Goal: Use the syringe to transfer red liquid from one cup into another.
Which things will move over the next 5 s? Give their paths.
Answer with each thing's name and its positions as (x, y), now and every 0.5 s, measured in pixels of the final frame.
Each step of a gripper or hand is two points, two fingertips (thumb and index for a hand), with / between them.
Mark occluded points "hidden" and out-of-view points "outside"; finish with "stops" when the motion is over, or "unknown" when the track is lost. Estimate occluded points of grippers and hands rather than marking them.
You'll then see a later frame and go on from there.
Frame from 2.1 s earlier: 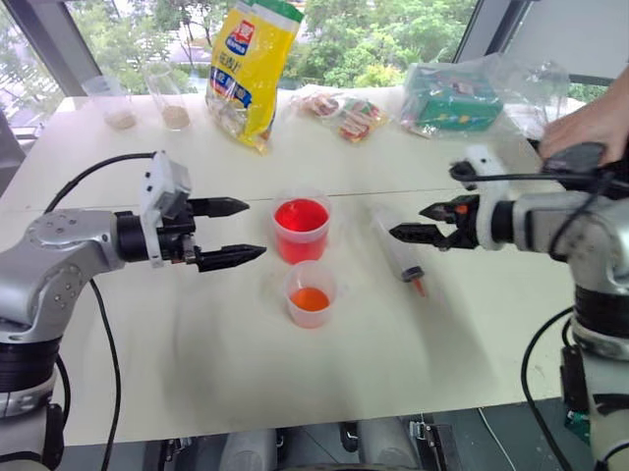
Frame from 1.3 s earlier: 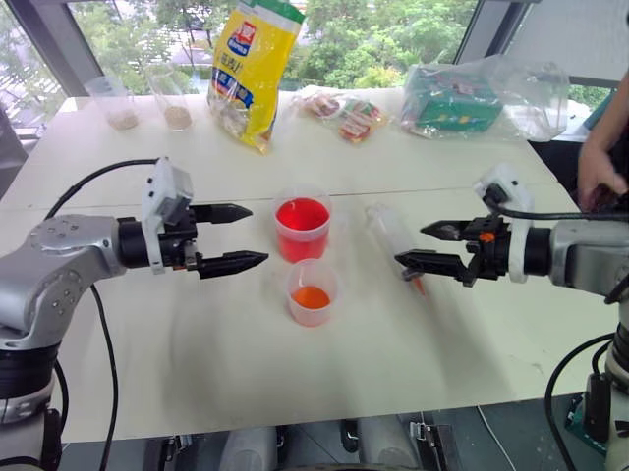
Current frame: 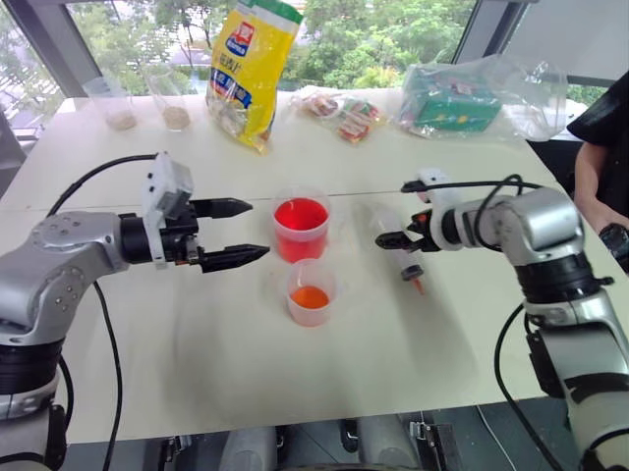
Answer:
clear plastic syringe: (396, 243) (396, 240) (362, 201) (319, 152) (297, 170) (299, 182) (301, 182) (304, 182) (305, 180) (304, 171) (301, 164)
left gripper: (270, 249)/(254, 207) (271, 249)/(253, 208) (271, 227)/(251, 186) (270, 199)/(249, 157) (289, 181)/(269, 141) (303, 180)/(284, 141) (308, 173)/(291, 137) (318, 152)/(308, 137) (314, 139)/(311, 134) (314, 124)/(310, 120) (307, 126)/(299, 116)
right gripper: (374, 241)/(404, 228) (374, 239)/(395, 229) (338, 196)/(364, 186) (295, 142)/(327, 132) (275, 163)/(304, 149) (281, 181)/(307, 164) (282, 180)/(307, 164) (282, 178)/(310, 164) (284, 176)/(311, 161) (284, 168)/(312, 155) (280, 166)/(309, 152)
human hand: (623, 225)/(608, 237) (597, 221)/(606, 234) (595, 215)/(607, 233) (593, 221)/(608, 242) (591, 224)/(606, 247) (588, 221)/(602, 246) (592, 226)/(610, 252) stops

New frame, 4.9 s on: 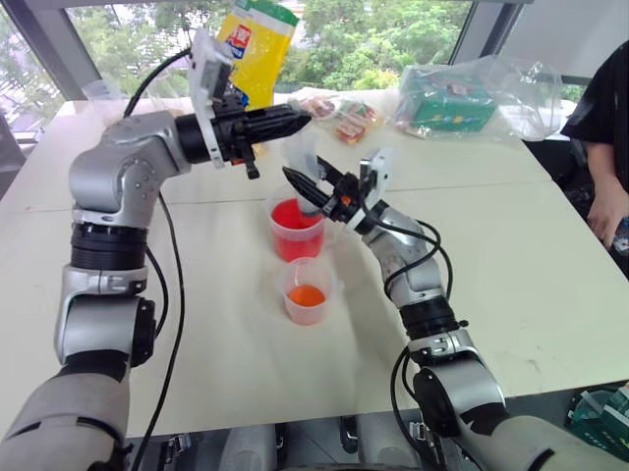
clear plastic syringe: (303, 165) (296, 161) (311, 158) (310, 198) (304, 218) (304, 220) (305, 222) (301, 226) (304, 217) (330, 224) (371, 239)
left gripper: (312, 117)/(308, 113) (287, 164)/(264, 128) (261, 153)/(237, 122) (258, 157)/(237, 125) (274, 166)/(261, 135) (292, 163)/(284, 145) (310, 161)/(307, 155) (305, 163)/(302, 158) (279, 180)/(268, 150) (268, 198)/(254, 161) (273, 219)/(257, 180)
right gripper: (282, 167)/(311, 153) (274, 162)/(304, 145) (286, 165)/(321, 146) (285, 203)/(319, 182) (281, 224)/(312, 202) (281, 224)/(312, 202) (281, 225)/(312, 202) (275, 223)/(306, 200) (279, 213)/(312, 193) (302, 218)/(335, 200) (338, 233)/(372, 216)
human hand: (591, 221)/(607, 248) (591, 221)/(607, 248) (591, 221)/(608, 249) (592, 223)/(609, 250) (595, 227)/(612, 254) (598, 233)/(616, 261) (601, 238)/(620, 268) outside outside outside outside

